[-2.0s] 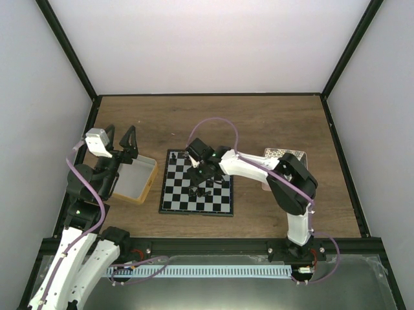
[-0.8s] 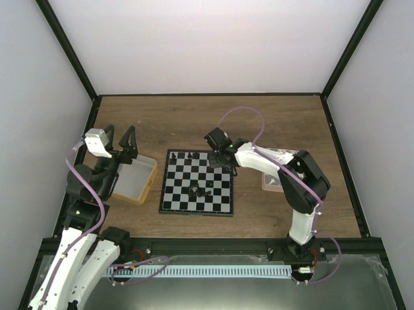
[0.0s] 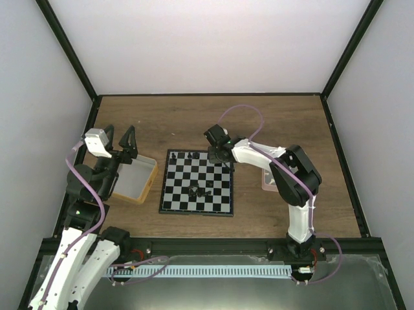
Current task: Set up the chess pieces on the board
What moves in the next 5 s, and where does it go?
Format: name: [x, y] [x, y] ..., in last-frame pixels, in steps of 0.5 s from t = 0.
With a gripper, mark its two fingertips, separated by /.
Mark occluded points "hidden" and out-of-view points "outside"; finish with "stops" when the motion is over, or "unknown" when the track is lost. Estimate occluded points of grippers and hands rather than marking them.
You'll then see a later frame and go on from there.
black chess piece: [210, 184] [210, 184] [210, 184] [210, 184] hidden hidden hidden hidden hidden [186, 165] [185, 165]
robot's left gripper: [113, 125]/[133, 126] [113, 125]/[133, 126] [115, 124]/[135, 126] [116, 124]/[137, 126] [117, 124]/[138, 126] [118, 124]/[138, 126] [118, 124]/[139, 125] [122, 124]/[142, 126] [161, 150]/[172, 146] [180, 167]/[184, 162] [184, 165]/[185, 163]
robot's right gripper: [217, 155]/[220, 155] [215, 153]/[221, 153] [211, 149]/[221, 148] [203, 183]/[212, 179] [206, 186]/[213, 182] [207, 186]/[212, 183] [208, 185]/[211, 183] [209, 183]/[212, 181] [196, 169]/[199, 167] [186, 168]/[188, 165] [185, 169]/[187, 166]

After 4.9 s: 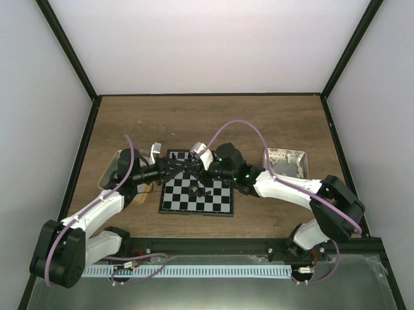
black chess piece: [185, 165] [185, 165] [180, 164] [176, 162] hidden hidden hidden hidden hidden hidden [174, 155]
robot's left gripper: [184, 166]/[185, 163] [185, 165]/[185, 164] [184, 166]/[184, 165] [174, 157]/[174, 157] [172, 155]/[173, 155] [172, 157]/[173, 157] [172, 155]/[173, 154] [172, 157]/[172, 157] [172, 157]/[173, 157] [169, 156]/[175, 155] [163, 142]/[174, 140]
robot's right gripper: [185, 169]/[187, 166] [185, 169]/[187, 166] [184, 173]/[192, 164] [204, 166]/[215, 160] [206, 166]/[217, 161] [207, 168]/[218, 162] [207, 168]/[218, 163] [207, 168]/[218, 163] [207, 168]/[219, 163] [207, 168]/[219, 163] [208, 179]/[219, 174]

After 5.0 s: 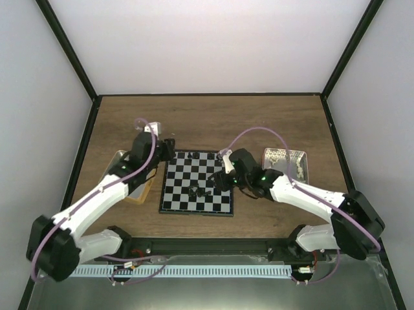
black pawn: [201, 191] [201, 191] [201, 191] [200, 188] [197, 182] hidden hidden hidden [180, 161] stops
robot's left gripper: [163, 141]/[174, 140] [144, 131]/[160, 132] [126, 128]/[145, 130] [119, 131]/[139, 131] [115, 132]/[135, 131] stops
robot's right gripper: [208, 180]/[219, 174] [202, 189]/[211, 184] [200, 191]/[207, 187] [202, 187]/[204, 186] [189, 168]/[191, 167] [178, 162]/[180, 162] [177, 160]/[179, 160] [177, 162]/[183, 159] [181, 160]/[191, 157] [192, 185]/[201, 181] [195, 189]/[200, 186]

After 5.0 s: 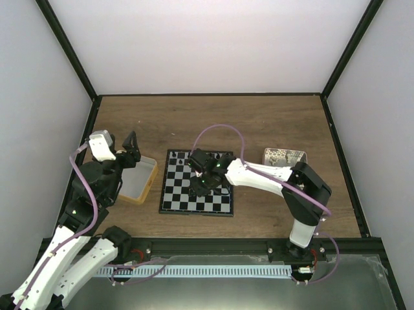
black pawn: [193, 187] [193, 187] [191, 185] [190, 182] [187, 179] [183, 175] [177, 172] [172, 169] [173, 169] [177, 172] [178, 173]
robot's left gripper: [114, 135]/[134, 132] [114, 135]/[134, 132] [114, 135]/[135, 132] [114, 135]/[135, 132] [114, 135]/[134, 133] [114, 135]/[134, 133] [114, 135]/[134, 133] [114, 135]/[134, 133] [129, 138]/[148, 135] [161, 159]/[176, 157] [176, 164]/[185, 164]
robot's right gripper: [195, 189]/[200, 186] [196, 191]/[200, 189] [197, 190]/[199, 189] [202, 182]/[204, 182] [187, 165]/[189, 164] [186, 162]/[188, 161] [186, 162]/[189, 161] [186, 163]/[190, 161] [191, 155]/[199, 153] [205, 168]/[212, 167] [208, 167]/[215, 166]

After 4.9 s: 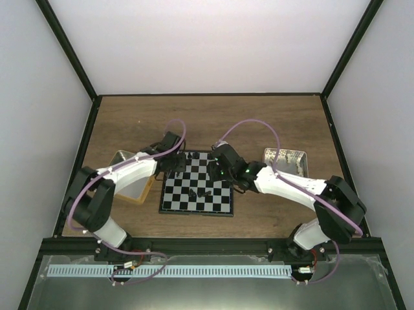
black pawn: [178, 173] hidden hidden [179, 163] [178, 147] [178, 143] [179, 142] [183, 146] [192, 156] [195, 158] [194, 153]
robot's left gripper: [175, 163]/[185, 163] [175, 168]/[182, 169] [176, 166]/[180, 166] [175, 159]/[179, 159] [176, 136]/[178, 135] [175, 134]/[176, 132] [177, 134]/[178, 132] [177, 143]/[184, 136] [188, 152]/[194, 151] [193, 154]/[194, 155] [190, 147]/[191, 147]
robot's right gripper: [207, 167]/[215, 166] [208, 167]/[215, 166] [209, 168]/[216, 167] [204, 170]/[211, 169] [187, 157]/[194, 155] [177, 151]/[180, 150] [177, 146]/[178, 146] [182, 149]/[183, 148] [193, 163]/[194, 161] [194, 165]/[195, 163] [199, 161]/[202, 157]

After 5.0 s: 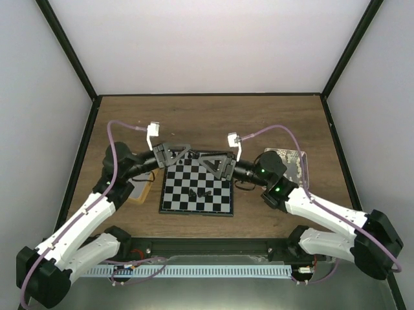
black pawn: [193, 152] [191, 148] [190, 146] [188, 140] hidden hidden hidden hidden hidden hidden hidden
robot's left gripper: [190, 146]/[190, 146] [188, 141]/[188, 141] [188, 140]/[188, 140] [181, 143]/[186, 141] [133, 132]/[153, 127] [125, 135]/[149, 131] [127, 137]/[150, 134] stops
robot's right gripper: [199, 159]/[201, 156] [196, 148]/[194, 149] [193, 146]/[192, 147] [193, 142]/[193, 143] [202, 142]/[204, 142] [213, 165]/[216, 164] [214, 173]/[218, 171] [210, 171]/[219, 167] stops

